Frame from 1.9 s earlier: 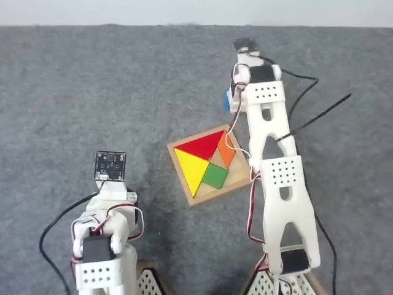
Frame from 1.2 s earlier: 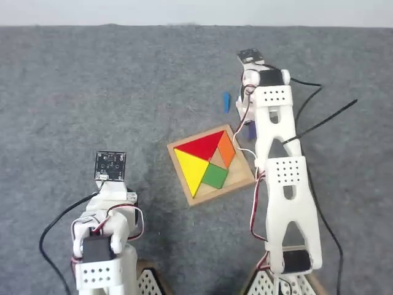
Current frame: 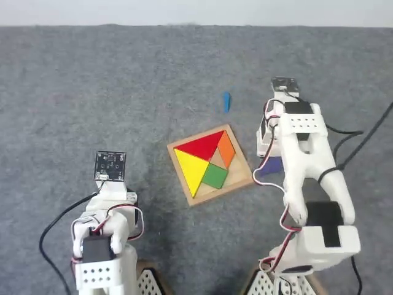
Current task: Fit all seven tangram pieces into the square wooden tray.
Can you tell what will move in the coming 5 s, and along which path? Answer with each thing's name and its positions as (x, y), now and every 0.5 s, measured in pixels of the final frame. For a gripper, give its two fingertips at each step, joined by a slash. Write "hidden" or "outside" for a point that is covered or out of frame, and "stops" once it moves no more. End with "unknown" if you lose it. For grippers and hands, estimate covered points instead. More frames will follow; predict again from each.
purple triangle piece: (272, 164) (270, 163) (270, 163) (271, 163) (271, 164) (270, 164) (266, 162) (263, 160) stops
right gripper: (268, 156)/(276, 155) (266, 157)/(275, 157) (266, 155)/(275, 155) (267, 152)/(276, 153) (268, 154)/(280, 155) (262, 153)/(276, 153) (251, 151)/(267, 150) (253, 157)/(269, 155) (254, 157)/(269, 155) (256, 154)/(271, 152) (258, 152)/(272, 148)

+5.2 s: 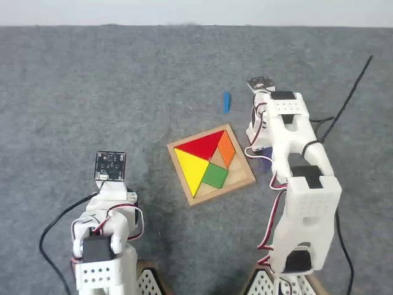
purple triangle piece: (265, 157) (266, 157) (266, 157) (267, 160) (252, 169) (232, 174) (232, 175) (233, 175) stops
right gripper: (259, 151)/(272, 146) (261, 149)/(272, 145) (259, 152)/(269, 149) (261, 154)/(269, 152) (246, 162)/(254, 160) (225, 167)/(234, 165) (223, 168)/(233, 166) (222, 153)/(234, 150) (224, 120)/(237, 117) (225, 112)/(237, 109) (224, 107)/(236, 104)

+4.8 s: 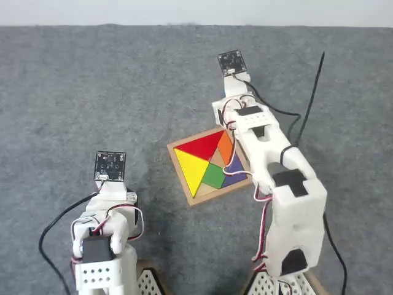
blue triangle piece: hidden hidden (224, 101) hidden hidden hidden (206, 187) (205, 186) (203, 187) (203, 189) (202, 192)
right gripper: (225, 107)/(238, 104) (223, 106)/(233, 103) (220, 116)/(227, 113) (213, 141)/(219, 136) (208, 176)/(211, 170) (205, 194)/(207, 187) (208, 193)/(209, 186) (209, 189)/(209, 183) (208, 189)/(208, 183) (208, 191)/(207, 185) (208, 194)/(206, 187)

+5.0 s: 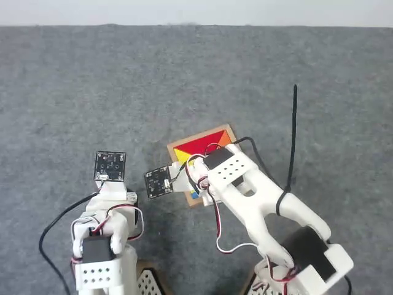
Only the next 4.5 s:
right gripper: (208, 194)/(206, 187) (207, 193)/(205, 186) (207, 193)/(206, 185) (207, 194)/(208, 185) (207, 194)/(209, 185) (243, 171)/(251, 165) (270, 173)/(277, 171) (285, 176)/(291, 174) (293, 176)/(298, 175) (293, 176)/(298, 175)

